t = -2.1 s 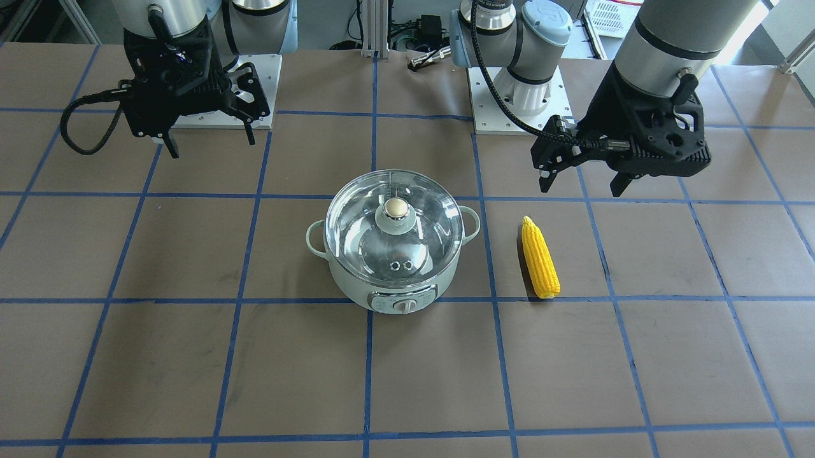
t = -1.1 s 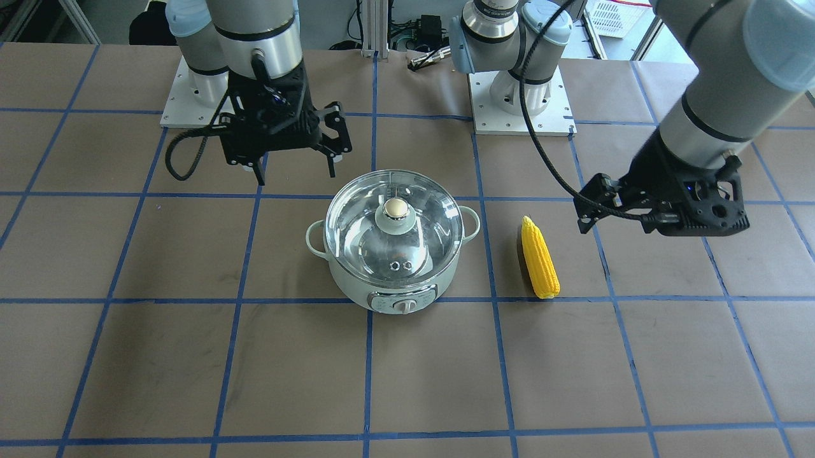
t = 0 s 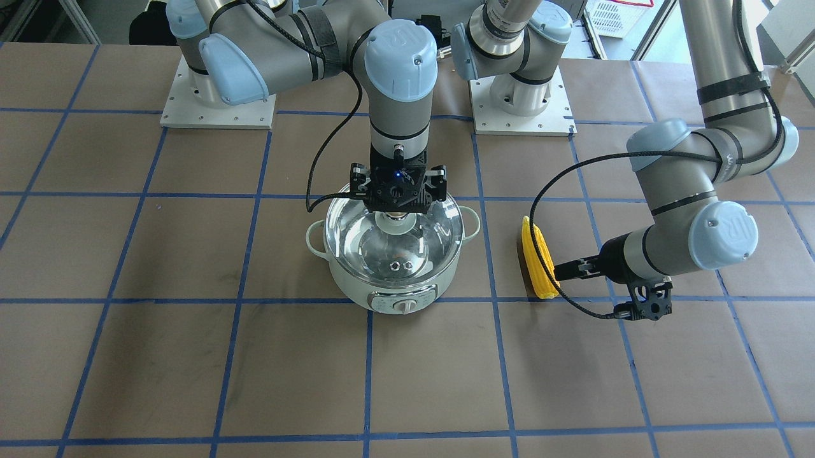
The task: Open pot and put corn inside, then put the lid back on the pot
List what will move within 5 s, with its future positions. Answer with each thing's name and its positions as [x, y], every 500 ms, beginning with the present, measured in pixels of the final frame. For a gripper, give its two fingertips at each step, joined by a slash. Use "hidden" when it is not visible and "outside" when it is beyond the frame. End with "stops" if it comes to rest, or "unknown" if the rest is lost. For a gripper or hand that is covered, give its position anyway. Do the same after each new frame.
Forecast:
glass pot lid with knob: [395, 226] [370, 231] [345, 235] [317, 240] [256, 247] [195, 255] [158, 259] [167, 259] stops
yellow corn cob: [540, 258] [539, 258] [538, 257] [538, 257] [539, 254] [541, 252] [532, 244] [501, 225] [457, 208] [411, 211] [392, 233]
robot's left gripper: [599, 269]/[559, 275] [578, 268]/[541, 275] [573, 267]/[537, 277] [570, 267]/[536, 279] [564, 269]/[536, 280] [556, 273]/[543, 278] [577, 263]/[562, 267] [559, 251]/[539, 253] [466, 221]/[445, 221] [414, 223]/[394, 222] [404, 246]/[385, 245]
robot's right gripper: [421, 214]/[371, 212] [413, 217]/[376, 215] [407, 213]/[378, 212] [281, 231]/[246, 230] [166, 242]/[129, 245] [161, 242]/[125, 244] [164, 242]/[128, 244] [174, 241]/[139, 244] stops

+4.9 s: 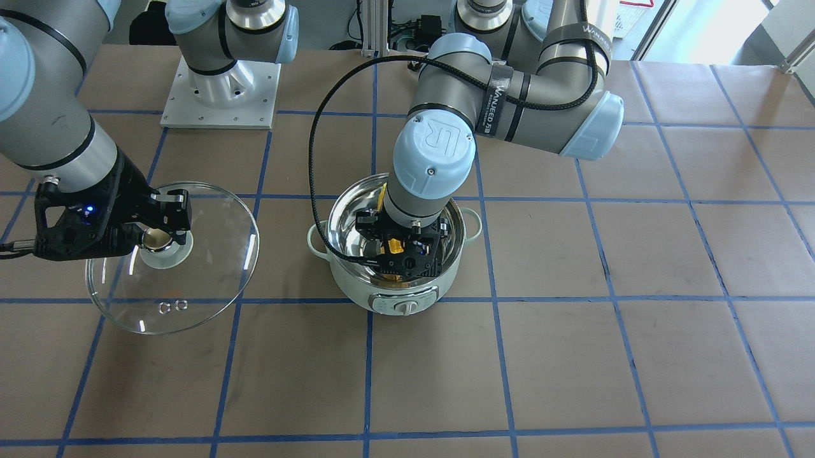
glass pot lid with knob: [172, 258] [173, 258] [178, 256] [266, 240] [354, 232] [392, 229] stops
robot's left gripper: [405, 242]/[385, 241] [413, 252]/[375, 250] [451, 244]/[398, 242] [547, 252]/[487, 251] [589, 236]/[524, 236] [591, 205]/[524, 205] [581, 197]/[518, 197] stops
robot's right gripper: [178, 240]/[144, 243] [178, 240]/[143, 243] [205, 236]/[170, 238] [280, 222]/[247, 221] [379, 219]/[348, 217] [414, 217]/[387, 213] [414, 216]/[387, 213] [413, 220]/[386, 216] [411, 220]/[385, 217] [410, 221]/[383, 217] [400, 222]/[347, 217]

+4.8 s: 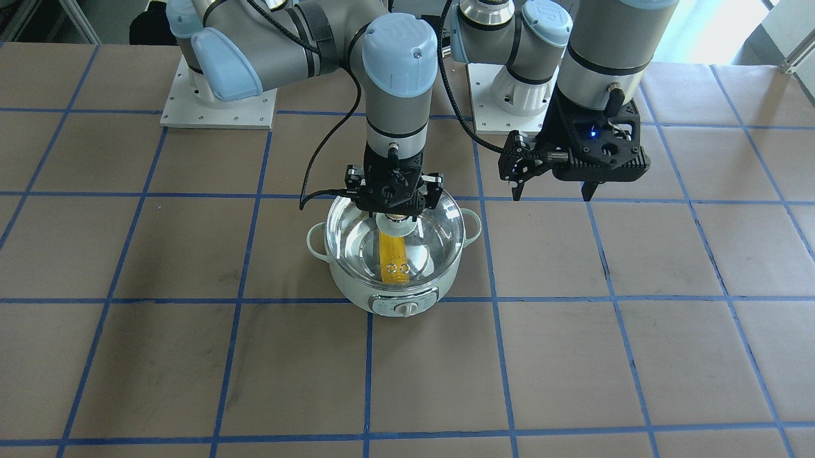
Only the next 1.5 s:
robot's right gripper: [410, 222]/[372, 217] [354, 216]/[294, 214] [230, 179]/[159, 181] [221, 153]/[148, 156]

